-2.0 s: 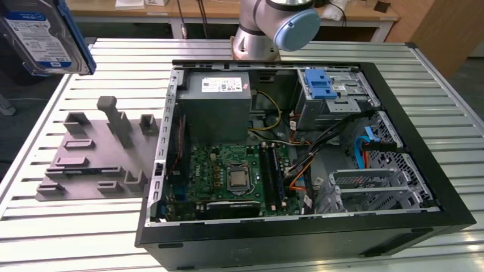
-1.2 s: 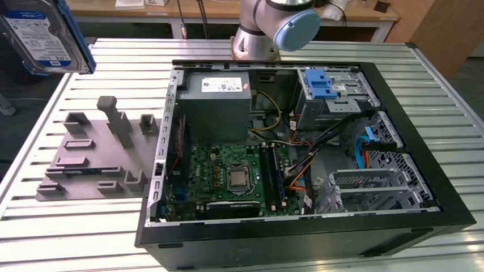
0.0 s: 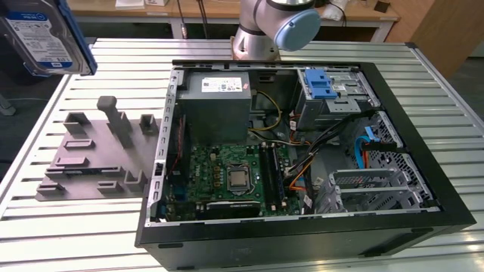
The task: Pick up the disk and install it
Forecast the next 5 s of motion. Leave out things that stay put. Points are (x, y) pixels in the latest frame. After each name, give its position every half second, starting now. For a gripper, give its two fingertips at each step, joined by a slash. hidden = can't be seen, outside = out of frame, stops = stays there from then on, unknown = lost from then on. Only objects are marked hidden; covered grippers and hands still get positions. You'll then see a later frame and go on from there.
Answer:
gripper: (12, 7)/(3, 16) (11, 9)/(2, 18) (11, 8)/(1, 17) (8, 3)/outside (6, 3)/outside (3, 5)/outside (2, 6)/outside outside outside (2, 1)/outside (5, 2)/outside

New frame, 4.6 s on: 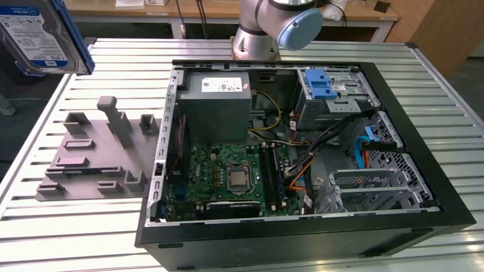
hard disk in blue caddy: (41, 33) (43, 34) (45, 34) (47, 35) (49, 35) (51, 36) (54, 37) (57, 38) (60, 38) (63, 39) (67, 40)
gripper: (2, 1)/outside (6, 2)/outside (9, 2)/outside (10, 3)/(0, 12) (12, 3)/(2, 13) (14, 3)/(4, 13) (18, 4)/(8, 13) (23, 4)/(13, 14) (24, 5)/(15, 15) (24, 8)/(14, 18) (32, 9)/(22, 19)

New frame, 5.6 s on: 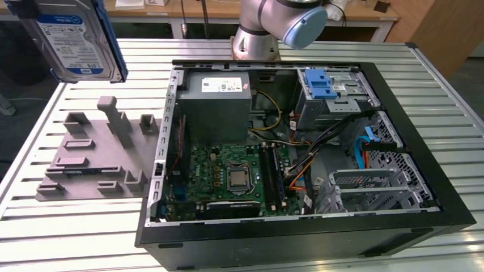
hard disk in blue caddy: (77, 41) (88, 41) (92, 41) (97, 41) (103, 41) (111, 41) (119, 41) (128, 42) (137, 42) (144, 42) (147, 42)
gripper: (43, 9)/(35, 19) (53, 9)/(44, 19) (59, 9)/(51, 19) (64, 9)/(57, 19) (72, 9)/(64, 19) (81, 10)/(74, 20) (90, 10)/(84, 20) (100, 10)/(94, 20) (110, 10)/(104, 20) (118, 11)/(113, 20) (120, 11)/(115, 21)

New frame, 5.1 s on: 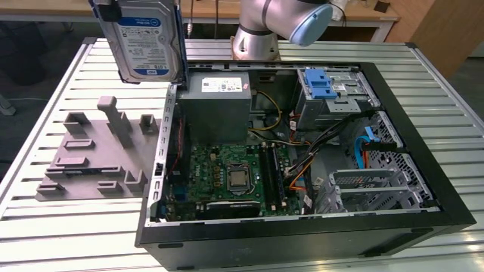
hard disk in blue caddy: (147, 42) (150, 44) (153, 46) (164, 46) (175, 46) (185, 46) (192, 47) (197, 47) (201, 48) (206, 48) (214, 48)
gripper: (120, 12)/(115, 21) (120, 14)/(115, 24) (124, 16)/(120, 26) (136, 17)/(132, 27) (148, 17)/(145, 27) (159, 17)/(156, 27) (167, 17)/(165, 27) (170, 17)/(167, 27) (172, 18)/(169, 29) (177, 20)/(175, 30) (188, 20)/(187, 30)

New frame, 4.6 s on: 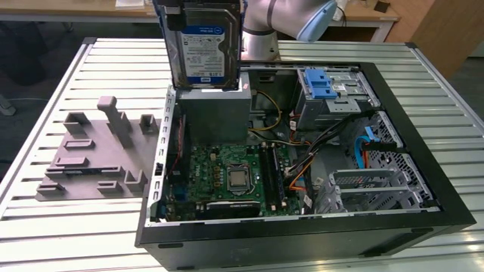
hard disk in blue caddy: (206, 48) (216, 49) (226, 49) (232, 50) (236, 51) (240, 53) (243, 55) (246, 57) (250, 59) (251, 61) (256, 63)
gripper: (180, 20)/(178, 30) (190, 20)/(189, 30) (201, 21)/(200, 31) (210, 21)/(210, 32) (212, 23)/(212, 34) (212, 27)/(212, 37) (215, 29)/(215, 40) (221, 30)/(221, 41) (225, 31)/(225, 42) (226, 34)/(226, 45) (231, 35)/(231, 46)

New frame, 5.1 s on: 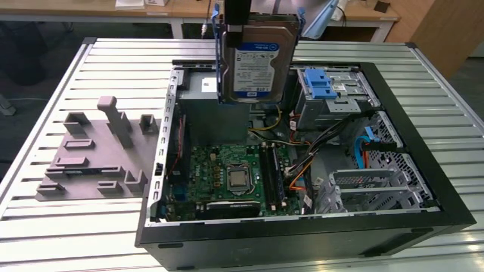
hard disk in blue caddy: (257, 63) (263, 64) (267, 64) (267, 64) (267, 65) (268, 67) (269, 71) (270, 74) (273, 76) (275, 78) (277, 80)
gripper: (233, 36)/(233, 46) (241, 37)/(242, 47) (243, 37)/(244, 48) (243, 37)/(244, 48) (243, 37)/(244, 48) (244, 39)/(245, 50) (244, 43)/(246, 55) (247, 45)/(248, 56) (251, 45)/(253, 57) (252, 47)/(254, 59) (253, 51)/(254, 63)

